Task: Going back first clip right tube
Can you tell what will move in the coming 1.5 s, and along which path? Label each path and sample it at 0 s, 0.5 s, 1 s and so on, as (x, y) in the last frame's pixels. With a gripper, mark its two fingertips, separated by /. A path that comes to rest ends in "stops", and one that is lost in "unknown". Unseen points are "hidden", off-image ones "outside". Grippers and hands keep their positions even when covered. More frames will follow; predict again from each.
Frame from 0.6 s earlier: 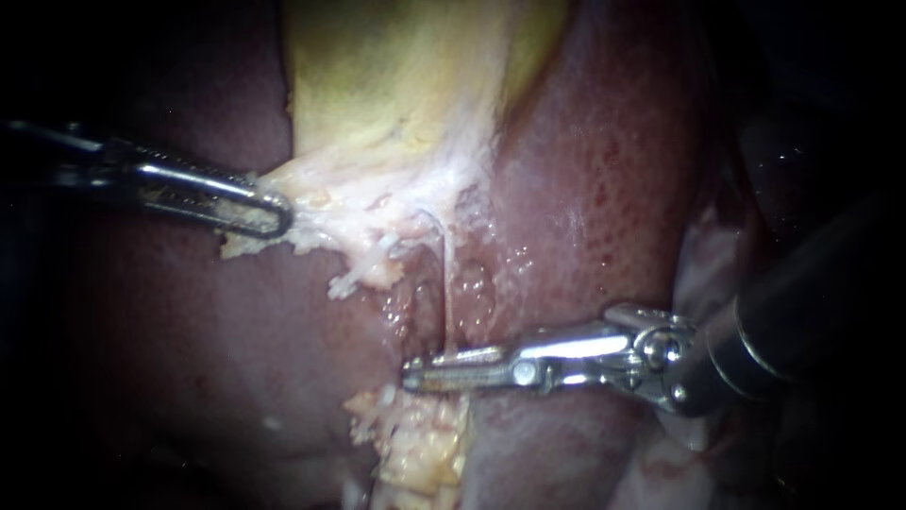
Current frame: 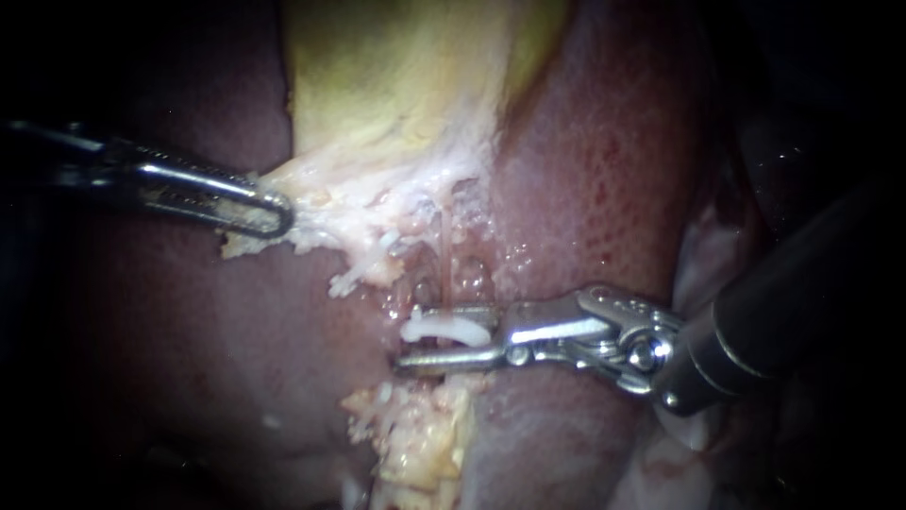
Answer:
right gripper: (416, 312)/(395, 364) (423, 289)/(412, 348) (499, 263)/(488, 345) (535, 249)/(536, 340)

